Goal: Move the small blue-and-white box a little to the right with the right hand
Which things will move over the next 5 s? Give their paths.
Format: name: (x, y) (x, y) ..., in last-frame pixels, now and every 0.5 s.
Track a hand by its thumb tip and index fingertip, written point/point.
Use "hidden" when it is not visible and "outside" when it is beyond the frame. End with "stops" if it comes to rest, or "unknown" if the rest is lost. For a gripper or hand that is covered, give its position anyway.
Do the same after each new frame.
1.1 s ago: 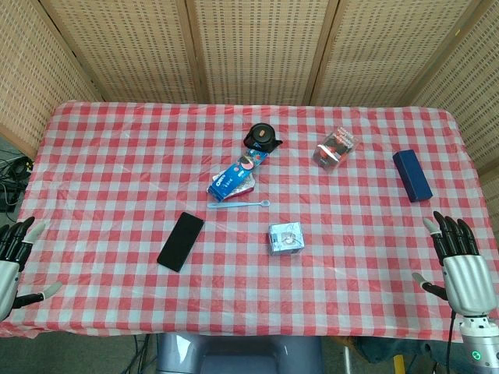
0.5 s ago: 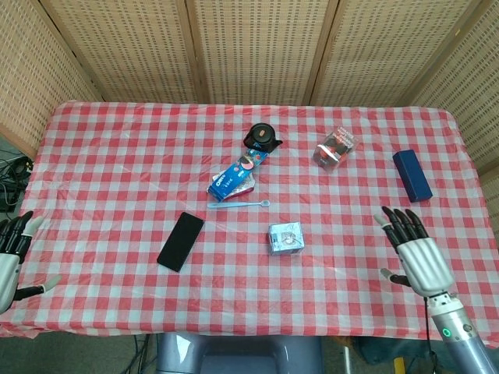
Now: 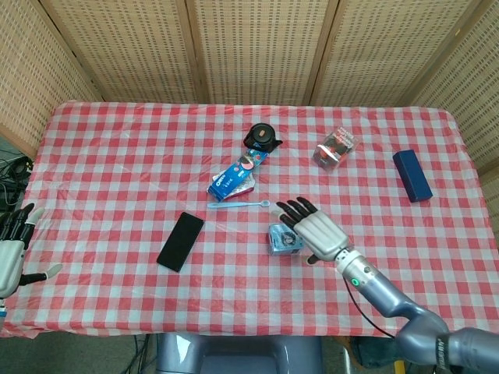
small blue-and-white box: (286, 238) (286, 238) (286, 238) (278, 235) (291, 233) (302, 236) (313, 235) (313, 235) (313, 235) (313, 237) (302, 234)
right robot hand: (301, 263)/(271, 211) (279, 256)/(254, 217) (278, 254)/(260, 228) (274, 252)/(266, 221) (289, 246)/(288, 221) (302, 250)/(300, 222) (318, 251)/(307, 208) (316, 254)/(296, 209) (310, 254)/(286, 221) (306, 255)/(282, 230) (297, 251)/(280, 225)

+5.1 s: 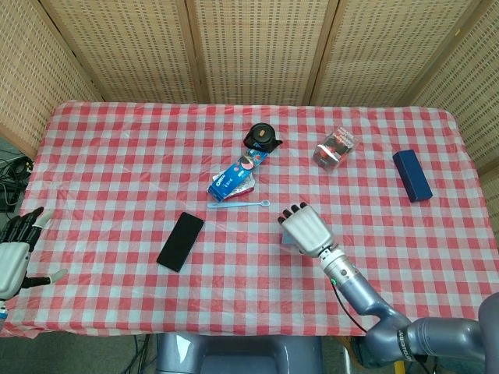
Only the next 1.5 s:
small blue-and-white box: (299, 233) (301, 233) (313, 237) (322, 243)
right robot hand: (295, 249)/(280, 224) (298, 245)/(299, 223) (309, 249)/(305, 209) (342, 248)/(336, 195)

